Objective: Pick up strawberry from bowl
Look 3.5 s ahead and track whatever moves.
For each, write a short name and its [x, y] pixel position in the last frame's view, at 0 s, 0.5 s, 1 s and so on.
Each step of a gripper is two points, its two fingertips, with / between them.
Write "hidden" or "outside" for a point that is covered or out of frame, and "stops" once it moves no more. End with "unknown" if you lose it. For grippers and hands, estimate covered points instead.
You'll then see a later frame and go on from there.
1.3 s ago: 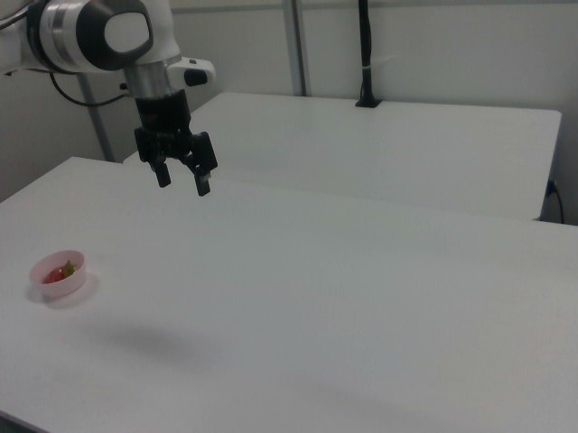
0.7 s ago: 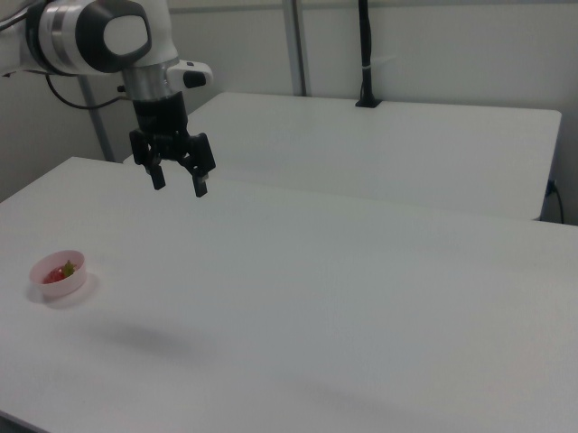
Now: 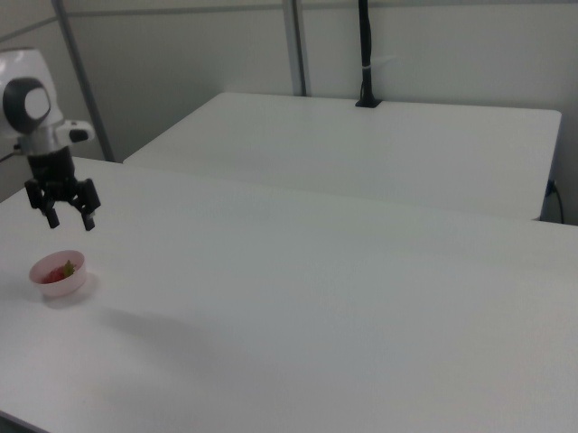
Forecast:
red strawberry: [59, 274] [59, 274] [59, 273] [62, 272] [116, 267] [171, 262] [210, 260] [207, 266]
gripper: [89, 231]/[57, 229] [74, 262]/[48, 261] [70, 276]/[48, 275] [68, 275]/[55, 274] [101, 224]/[88, 222] [215, 248]/[203, 246] [225, 264]/[204, 261] [228, 215]/[194, 211]

